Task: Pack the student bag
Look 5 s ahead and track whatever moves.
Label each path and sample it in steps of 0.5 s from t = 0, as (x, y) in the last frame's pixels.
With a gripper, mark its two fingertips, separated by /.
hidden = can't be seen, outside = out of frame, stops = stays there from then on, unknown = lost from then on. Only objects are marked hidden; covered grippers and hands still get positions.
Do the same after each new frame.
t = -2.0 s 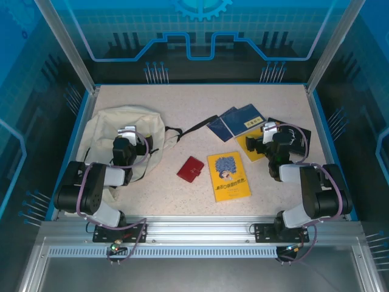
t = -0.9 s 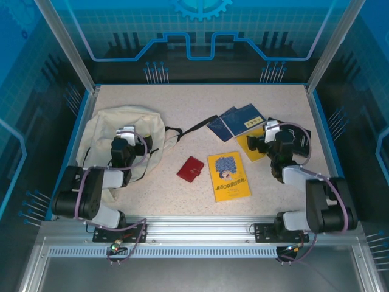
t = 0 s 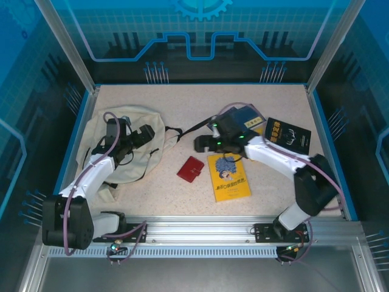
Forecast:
cream backpack: (123, 146) (123, 146) (123, 146) (140, 149) (167, 151) stops
red wallet: (190, 169) (190, 169) (190, 169) (190, 169) (203, 171) stops
robot's left gripper: (134, 142)/(150, 132) (134, 150)/(149, 140) (129, 153)/(143, 142) (134, 150)/(146, 141) (160, 151)/(170, 146) (183, 151)/(190, 149) (198, 156)/(206, 154) (196, 156)/(204, 155) (199, 157)/(204, 157) stops
robot's right gripper: (197, 146)/(216, 146) (153, 160)/(164, 159) (153, 160)/(161, 160) (170, 159)/(170, 159) (211, 158)/(211, 158) (202, 157)/(209, 158) (210, 145)/(217, 148) (210, 146)/(216, 149) (210, 147)/(216, 150) (207, 149)/(213, 151) (207, 148)/(212, 150)

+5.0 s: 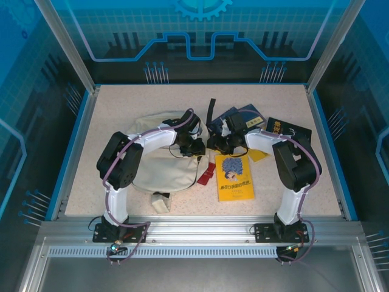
cream backpack: (166, 152) (165, 152) (165, 151) (164, 151) (162, 149) (161, 148) (162, 146) (163, 144) stops
robot's left gripper: (200, 156)/(203, 155) (202, 154)/(202, 154) (201, 155)/(201, 155) (195, 163)/(195, 163) (190, 171)/(190, 172) (189, 171)/(190, 171) (189, 171)/(189, 171) (191, 166)/(191, 166) (187, 169)/(188, 169) stops
robot's right gripper: (207, 148)/(212, 150) (206, 147)/(211, 150) (203, 147)/(205, 148) (202, 144)/(202, 144) (199, 139)/(200, 140) (198, 154)/(206, 159) (197, 164)/(198, 165) (202, 150)/(202, 150) (206, 145)/(206, 145) (203, 151)/(210, 155) (198, 157)/(202, 159)

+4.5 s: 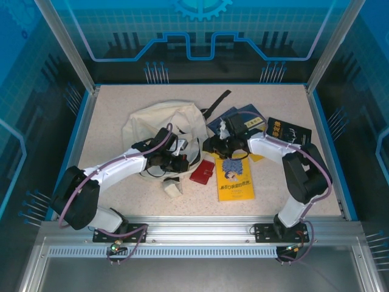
robot's left gripper: (187, 169)/(188, 169) (187, 168)/(188, 168) (187, 168)/(188, 168) (186, 170)/(187, 170) (177, 173)/(177, 173) (182, 170)/(182, 170) (183, 169)/(183, 169) (180, 168)/(181, 168) (176, 169)/(177, 169) (176, 170)/(176, 170) (172, 169)/(173, 169)
robot's right gripper: (203, 151)/(210, 154) (198, 157)/(202, 159) (199, 158)/(201, 160) (201, 157)/(202, 158) (203, 152)/(205, 153) (194, 156)/(207, 163) (185, 155)/(194, 162) (195, 155)/(196, 156) (206, 140)/(209, 142) (194, 151)/(202, 157) (196, 156)/(200, 158)

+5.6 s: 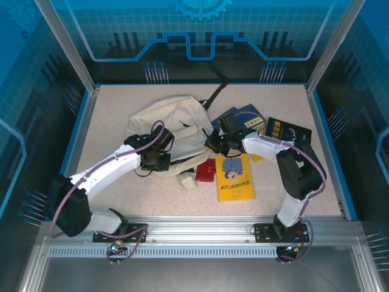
cream backpack: (170, 136) (171, 134) (171, 134) (171, 134) (173, 131) (176, 131) (182, 135) stops
robot's left gripper: (160, 167)/(161, 167) (163, 164)/(164, 164) (176, 161)/(176, 161) (175, 161)/(176, 161) (168, 157)/(169, 157) (158, 156)/(158, 156) (158, 152)/(159, 152) (165, 148)/(165, 148) (158, 165)/(165, 162) (161, 169)/(167, 165) (164, 169)/(164, 169)
robot's right gripper: (207, 146)/(208, 146) (205, 140)/(213, 145) (189, 151)/(200, 161) (189, 152)/(196, 158) (192, 136)/(193, 137) (200, 137)/(200, 138) (210, 155)/(210, 155) (210, 149)/(222, 155) (180, 149)/(194, 147) (171, 158)/(184, 153) (173, 163)/(181, 158)

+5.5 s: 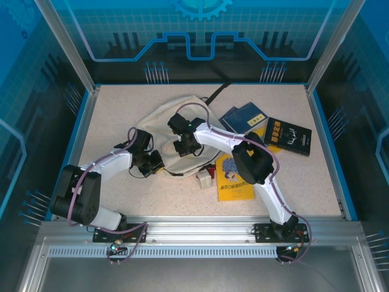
robot's left gripper: (162, 168)/(162, 168) (156, 170)/(162, 165) (171, 178)/(179, 174) (175, 182)/(181, 179) (176, 177)/(180, 175) (173, 175)/(173, 175) (164, 175)/(168, 174) (165, 175)/(172, 172) (164, 175)/(167, 174) (163, 179)/(169, 176) (163, 178)/(164, 178)
robot's right gripper: (183, 153)/(186, 152) (195, 147)/(209, 149) (203, 155)/(217, 161) (201, 154)/(212, 160) (201, 153)/(211, 159) (205, 155)/(211, 158) (206, 155)/(212, 158) (206, 155)/(211, 158) (206, 155)/(212, 158) (206, 155)/(212, 157) (210, 154)/(213, 155)

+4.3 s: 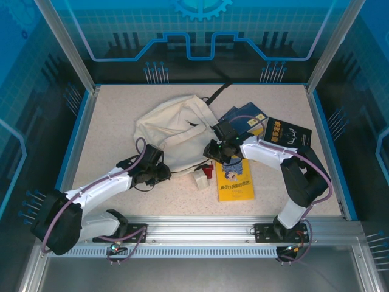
cream backpack: (177, 135) (177, 135) (177, 134) (179, 135) (181, 135) (182, 136) (182, 137) (182, 137) (183, 137) (189, 134) (191, 129)
robot's left gripper: (163, 177)/(168, 175) (165, 179)/(166, 178) (165, 171)/(166, 171) (183, 155)/(183, 155) (183, 158)/(183, 158) (178, 166)/(178, 166) (166, 170)/(167, 170) (161, 169)/(162, 169) (161, 166)/(161, 166) (169, 162)/(169, 162) (182, 141)/(182, 141)
robot's right gripper: (206, 155)/(212, 158) (208, 155)/(212, 157) (210, 146)/(217, 148) (204, 144)/(217, 152) (195, 152)/(206, 167) (190, 156)/(196, 167) (192, 166)/(194, 168) (193, 169)/(195, 170) (195, 169)/(197, 170) (202, 151)/(203, 152) (192, 121)/(194, 121)

